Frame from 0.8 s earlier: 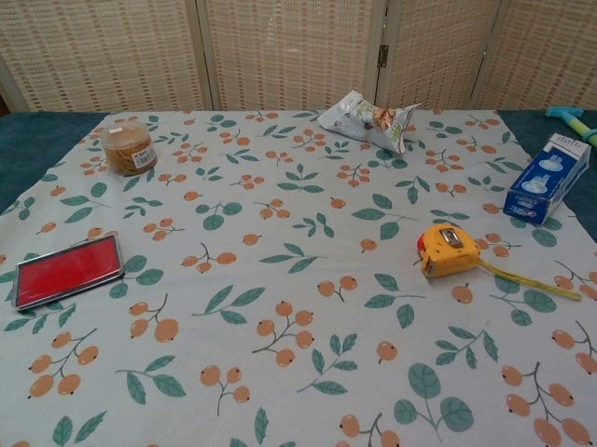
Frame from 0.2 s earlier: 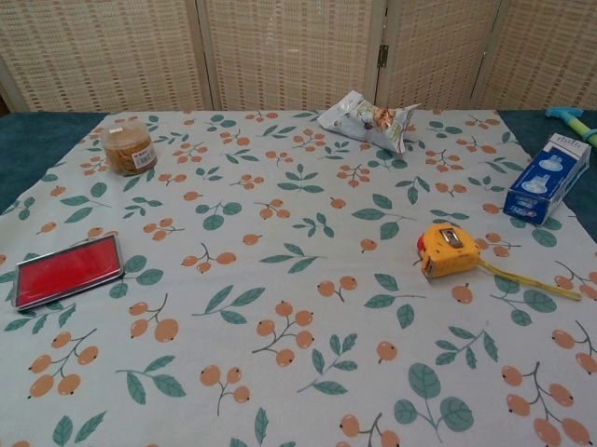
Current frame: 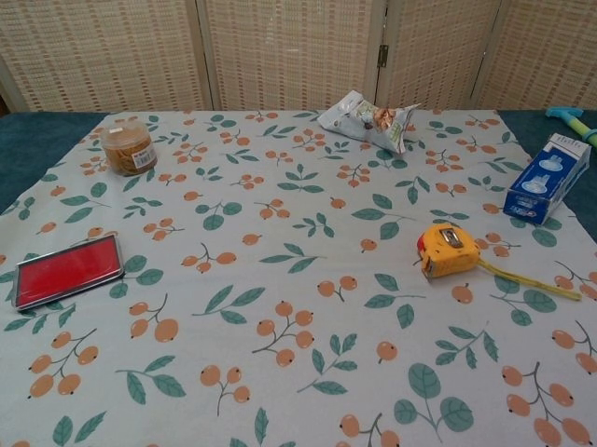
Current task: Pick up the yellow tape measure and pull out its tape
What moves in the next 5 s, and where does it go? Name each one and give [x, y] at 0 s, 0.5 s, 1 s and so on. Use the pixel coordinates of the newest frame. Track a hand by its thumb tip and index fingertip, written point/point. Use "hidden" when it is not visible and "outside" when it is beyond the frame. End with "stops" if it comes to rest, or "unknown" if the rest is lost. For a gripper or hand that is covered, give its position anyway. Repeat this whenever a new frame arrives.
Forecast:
yellow tape measure: [450, 250] [450, 250] [450, 250] [450, 250] [447, 238] [417, 200] [342, 164] [287, 155] [261, 153] [258, 156] [259, 159]
left robot hand: outside outside outside outside outside [49, 115]/[76, 47] [124, 117]/[150, 42] [199, 122]/[224, 38] [235, 133]/[260, 45] [238, 141]/[261, 55] [231, 136]/[254, 59]
right robot hand: outside outside [483, 267]/[424, 198] [466, 271]/[415, 213] [454, 258]/[417, 216] [418, 218]/[396, 177] [340, 180]/[331, 135] [282, 171]/[279, 125] [254, 169]/[254, 123] [250, 171]/[251, 126] [253, 175]/[253, 130]

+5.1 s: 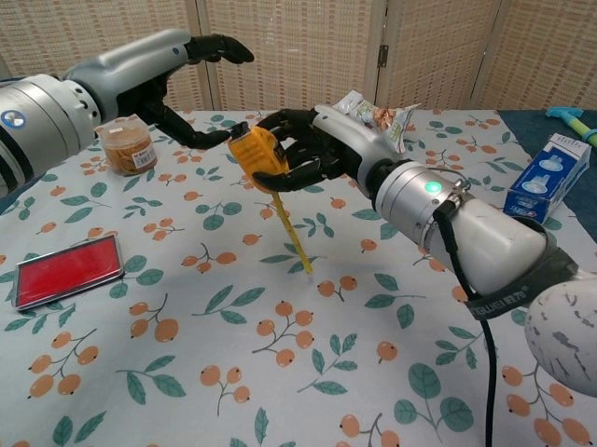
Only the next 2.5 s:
yellow tape measure: [258, 159] [259, 161] [258, 163] [269, 162] [314, 160] [377, 163]
left robot hand: [229, 134]/[253, 60] [229, 127]/[243, 105] [229, 127]/[237, 120] [218, 116]/[223, 109] [171, 80]/[174, 71] [118, 47]/[121, 38]
right robot hand: [253, 175]/[254, 130] [254, 178]/[255, 132] [252, 179]/[254, 134] [267, 180]/[267, 135] [323, 184]/[315, 141] [396, 190]/[382, 148]

